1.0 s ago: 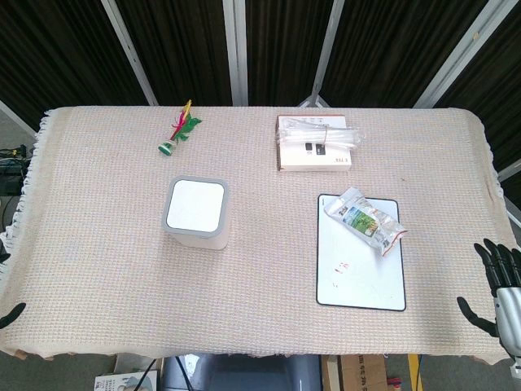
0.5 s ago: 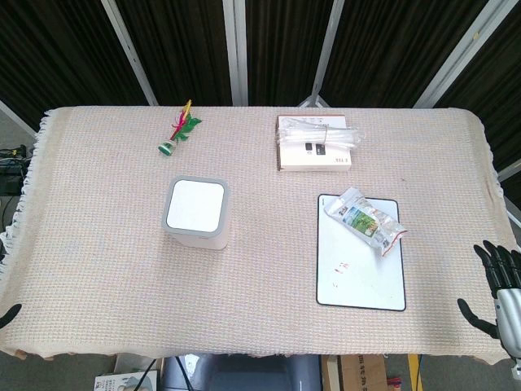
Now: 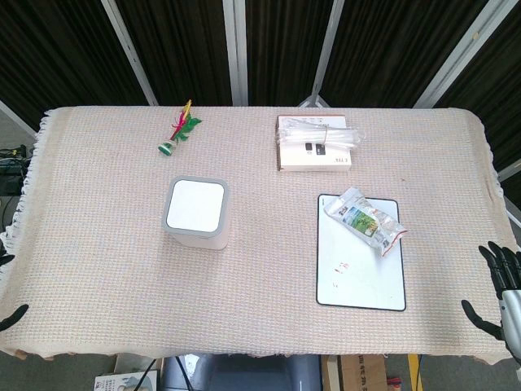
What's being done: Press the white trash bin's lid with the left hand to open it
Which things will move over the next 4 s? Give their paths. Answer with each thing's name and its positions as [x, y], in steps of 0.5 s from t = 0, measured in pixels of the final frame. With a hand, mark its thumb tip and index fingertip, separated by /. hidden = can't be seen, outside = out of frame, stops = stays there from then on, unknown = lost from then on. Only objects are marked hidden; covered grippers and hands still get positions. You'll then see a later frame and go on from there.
white trash bin lid: [195, 206] [195, 206] [195, 206] [195, 206] [196, 206] [196, 206] [196, 207] [196, 184] [196, 178]
left robot hand: [28, 305]/[14, 257] [67, 272]/[67, 226] [120, 242]/[137, 211] [152, 238]/[170, 210] [172, 241]/[190, 214] [177, 243]/[195, 217] [180, 246]/[198, 220] [175, 238]/[193, 204] [117, 265]/[127, 216]
right robot hand: [463, 301]/[479, 247] [465, 301]/[482, 248] [461, 301]/[478, 247] [461, 299]/[479, 245] [462, 297]/[481, 244] [466, 296]/[488, 243] [469, 295]/[491, 242] [468, 295]/[492, 242] [461, 296]/[479, 243]

